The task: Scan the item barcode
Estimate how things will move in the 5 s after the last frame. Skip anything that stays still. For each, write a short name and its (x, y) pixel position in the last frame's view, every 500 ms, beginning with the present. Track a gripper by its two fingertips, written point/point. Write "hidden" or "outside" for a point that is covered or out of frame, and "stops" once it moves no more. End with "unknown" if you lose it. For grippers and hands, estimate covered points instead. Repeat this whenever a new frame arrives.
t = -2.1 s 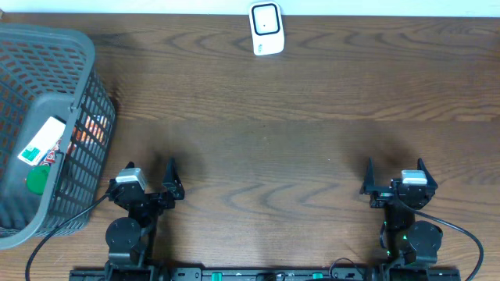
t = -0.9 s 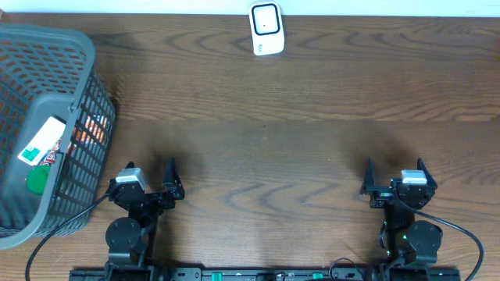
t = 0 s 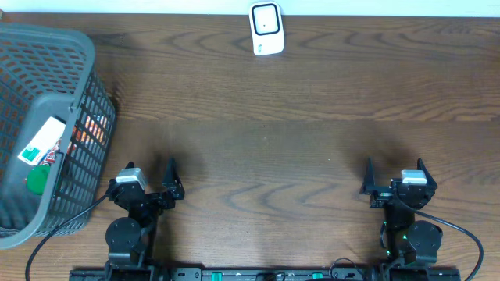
robot's left gripper: (133, 164)/(170, 159) (128, 164)/(166, 158) (161, 160)/(197, 169) (143, 120)/(187, 124) (49, 126)/(95, 96) outside (10, 198)/(22, 156) (23, 199)/(34, 159) (30, 199)/(42, 161) (44, 204)/(57, 170) (51, 201)/(60, 178)

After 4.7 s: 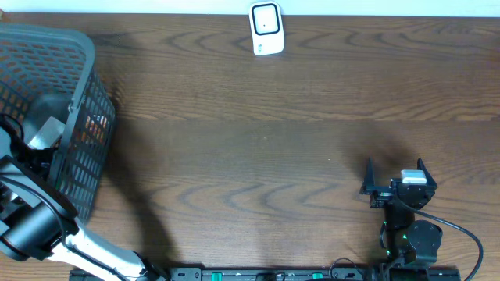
green-lidded jar: hidden hidden hidden (38, 84) (154, 72) (222, 106) (234, 126) (249, 130) hidden (264, 119) (264, 119)
robot's left gripper: (49, 206)/(62, 173) (51, 201)/(60, 178) (32, 177)/(38, 150) (16, 94)/(8, 60) (177, 79)/(194, 55) (204, 114)/(229, 103) (215, 128)/(237, 120) (239, 154)/(247, 133) (262, 144)/(263, 113) (266, 140)/(268, 107) (203, 75)/(211, 32)

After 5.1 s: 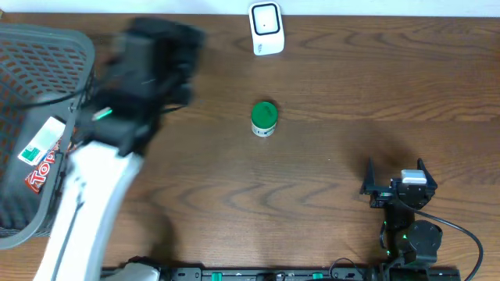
red candy bar: (48, 162) (48, 162) (48, 162) (48, 162) (48, 162) (48, 162) hidden (55, 149) hidden hidden (53, 151)
robot's left gripper: (178, 73)/(185, 29) (11, 166)/(1, 114) (36, 178)/(36, 138) (56, 179)/(59, 147) (59, 177)/(63, 147) (59, 177)/(62, 146) (65, 169)/(67, 137) (57, 161)/(61, 126) (51, 153)/(53, 117) (67, 164)/(68, 132) (67, 148)/(67, 146)

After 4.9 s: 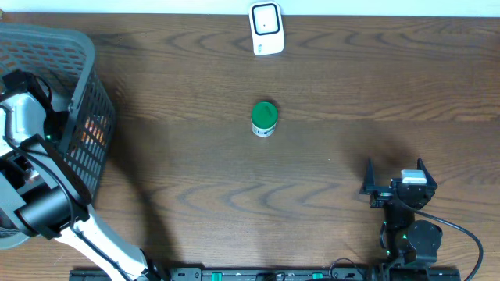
red candy bar: (53, 151) (53, 151) (53, 151) (53, 151) (43, 140) (31, 94) (168, 103) (220, 152) (224, 156) stops
robot's left gripper: (69, 151)/(68, 144) (34, 139)/(34, 137) (42, 173)/(40, 140) (57, 176)/(56, 148) (51, 160)/(51, 159) outside (186, 105)/(187, 104) (213, 152)/(215, 151) (229, 161)/(243, 141) (214, 122)/(227, 111) (30, 116)/(43, 78)

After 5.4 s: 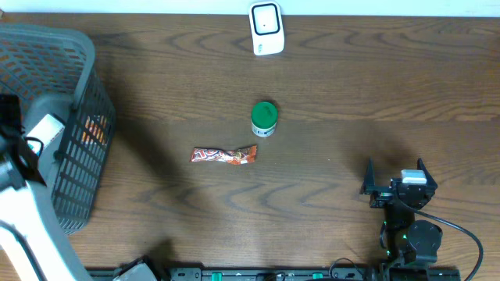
white box with green label: (38, 138) (38, 138) (38, 138) (38, 138) (38, 137) (37, 134) (45, 133) (57, 133) stops
robot's left gripper: outside (22, 138)/(20, 104) (47, 158)/(32, 130) (49, 150)/(30, 125) (49, 144)/(29, 120) (46, 141)/(42, 137) (57, 136)/(56, 135) (38, 135)/(36, 130) (47, 152)/(31, 123) (63, 153)/(46, 128) (65, 148)/(50, 122)

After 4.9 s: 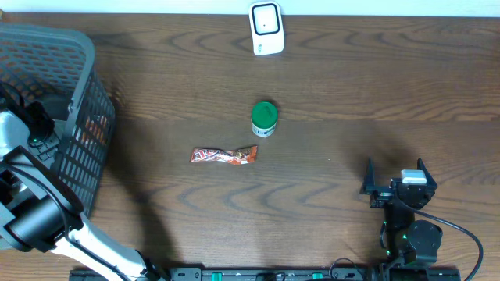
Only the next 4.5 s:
white box with green label: (58, 134) (54, 132) (52, 131) (52, 132) (50, 136) (48, 143) (46, 148) stops
robot's left gripper: (62, 145)/(45, 120) (39, 137)/(31, 100) (54, 88)/(55, 87) (70, 101)/(71, 99) (78, 127)/(79, 125) (59, 165)/(68, 145) (45, 147)/(67, 116) (20, 116)/(63, 109) (21, 137)/(61, 130) (36, 140)/(72, 135)

